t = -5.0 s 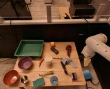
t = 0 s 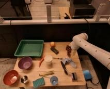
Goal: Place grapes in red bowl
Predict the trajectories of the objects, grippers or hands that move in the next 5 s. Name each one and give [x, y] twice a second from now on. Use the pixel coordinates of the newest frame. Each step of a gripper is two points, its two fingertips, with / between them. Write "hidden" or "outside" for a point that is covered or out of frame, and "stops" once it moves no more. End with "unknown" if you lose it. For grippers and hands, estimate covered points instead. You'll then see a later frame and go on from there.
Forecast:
robot's right gripper: [72, 55]/[69, 45] [72, 54]/[68, 45] [71, 54]/[68, 45] [71, 55]/[68, 46] [71, 55]/[67, 47] [71, 56]/[67, 47] [70, 56]/[66, 47] [69, 55]/[66, 49] [69, 54]/[66, 50] [68, 51]/[67, 50] [67, 49]/[67, 48]

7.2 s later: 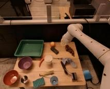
robot's right gripper: [61, 45]/[60, 44] [58, 45]/[57, 44] [54, 45]/[53, 44] [59, 44]/[58, 42] [70, 46]/[66, 40] [74, 49]/[69, 39] [72, 48]/[68, 39] [71, 49]/[68, 40] [70, 51]/[68, 43] [69, 53]/[67, 44] [69, 52]/[68, 44]

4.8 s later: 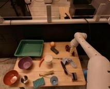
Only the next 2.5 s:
bunch of dark red grapes: [70, 50] [70, 50] [69, 50] [69, 49] [69, 44] [69, 41]
robot's right gripper: [69, 52]/[68, 44] [69, 53]/[68, 45] [69, 51]/[69, 47] [69, 48]/[69, 48] [70, 44]/[70, 43] [69, 40]/[69, 39]

